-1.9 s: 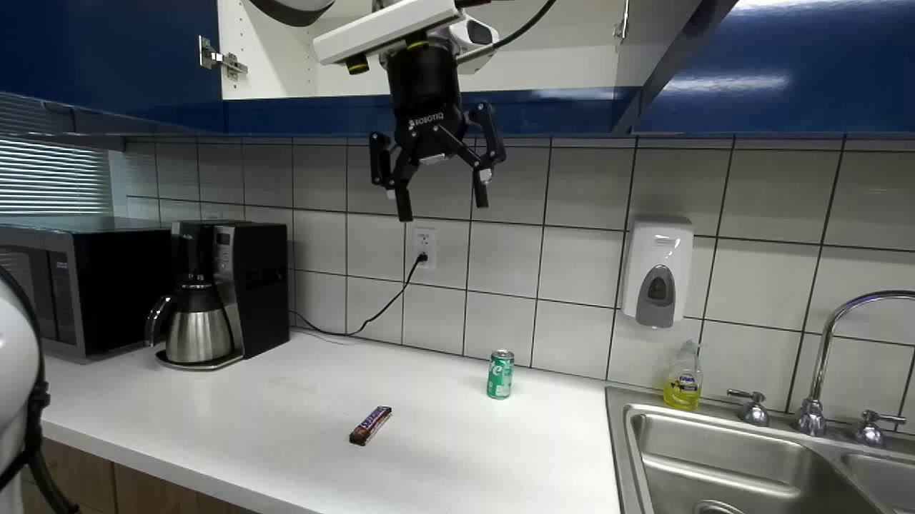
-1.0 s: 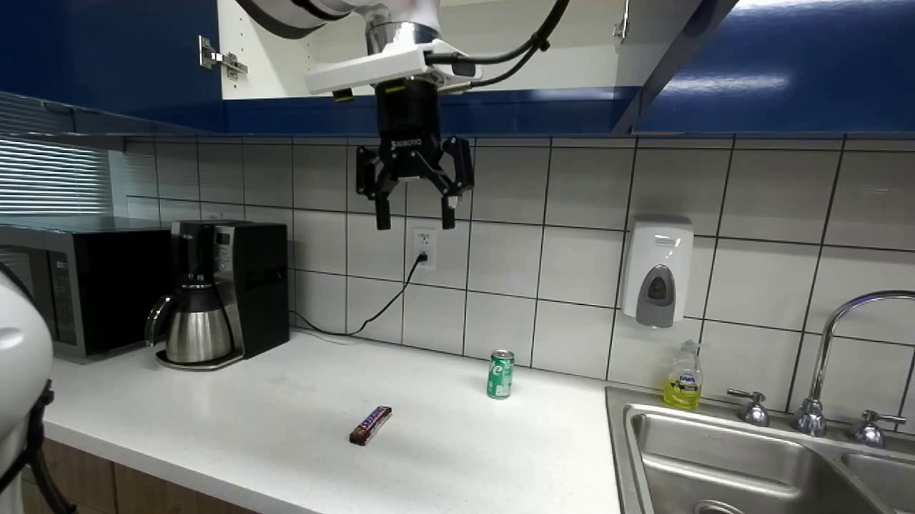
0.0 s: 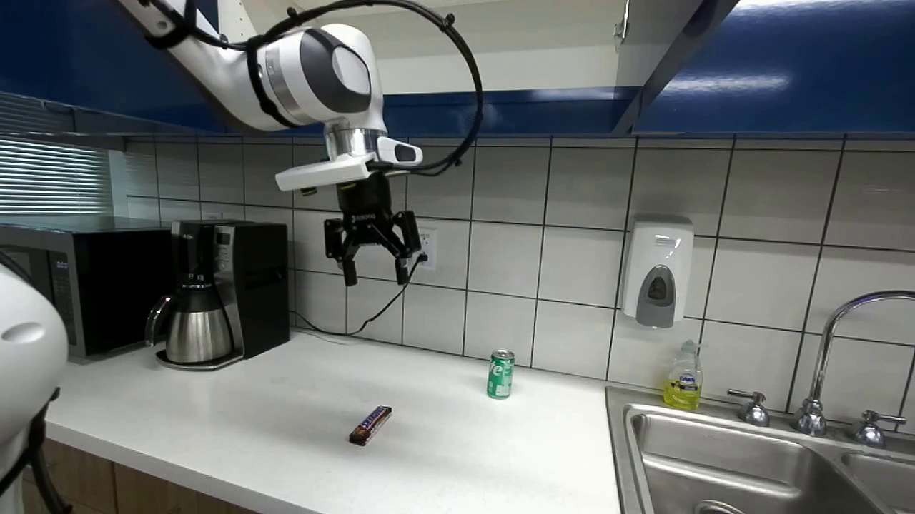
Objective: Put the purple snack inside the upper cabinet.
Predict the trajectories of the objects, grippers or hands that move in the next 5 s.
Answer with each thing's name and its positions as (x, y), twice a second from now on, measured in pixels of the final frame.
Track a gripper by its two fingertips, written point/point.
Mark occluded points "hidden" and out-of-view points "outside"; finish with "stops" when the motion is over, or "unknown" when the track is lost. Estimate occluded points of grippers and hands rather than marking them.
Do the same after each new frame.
gripper: (404, 282)/(354, 285) (401, 333)/(354, 333) (398, 359)/(352, 356) (402, 380)/(358, 375) (387, 391)/(345, 382) (382, 397)/(341, 388) (385, 407)/(345, 398) (386, 412)/(346, 403) (387, 418)/(348, 410) (388, 424)/(350, 416) (384, 429)/(354, 423)

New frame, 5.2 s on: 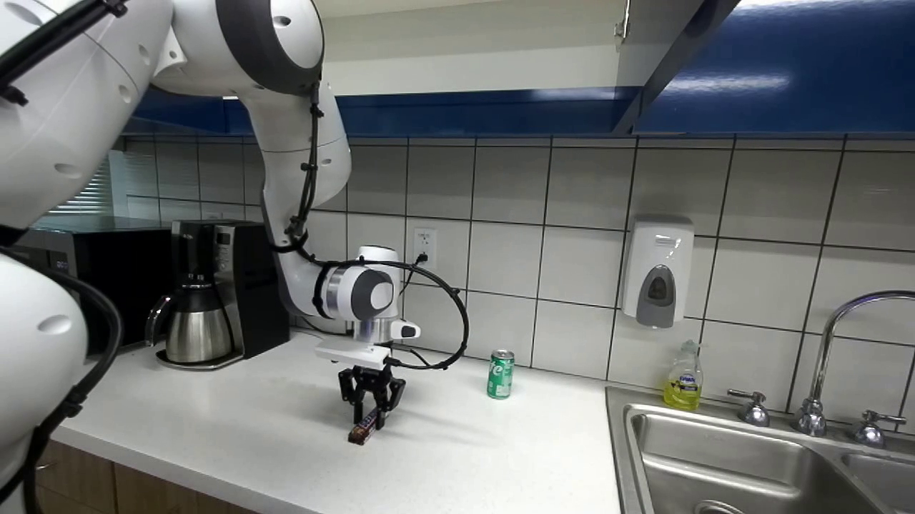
purple candy bar: (369, 424) (373, 420) (388, 393) (380, 384) (369, 361) (376, 302) (392, 190) (384, 88) (376, 29) (384, 21) (396, 33)
gripper: (380, 427)/(358, 423) (381, 422)/(370, 420) (401, 393)/(389, 392) (393, 386)/(380, 385) (379, 367)/(365, 366) (392, 307)/(376, 307) (412, 193)/(396, 196) (402, 80)/(386, 86) (390, 19)/(375, 25) (399, 19)/(384, 23) (409, 35)/(396, 39)

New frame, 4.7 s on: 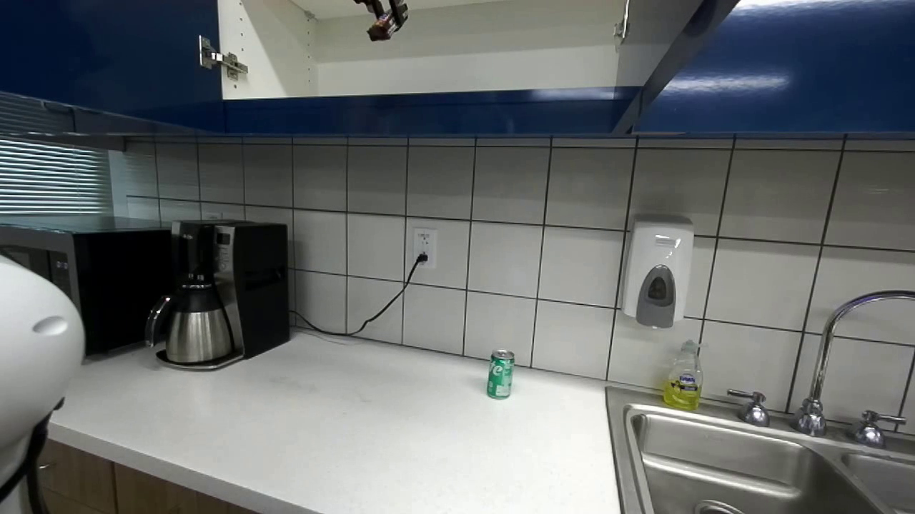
purple candy bar: (387, 23) (401, 38) (412, 52) (418, 64) (422, 78) (423, 84) (424, 89) stops
gripper: (402, 24)/(388, 28) (414, 41)/(401, 45) (424, 54)/(413, 58) (430, 66)/(418, 70) (434, 81)/(423, 84) (438, 86)/(428, 89) (450, 90)/(427, 97) (462, 80)/(428, 91) (462, 66)/(427, 77) (452, 44)/(415, 56) (435, 30)/(393, 41)

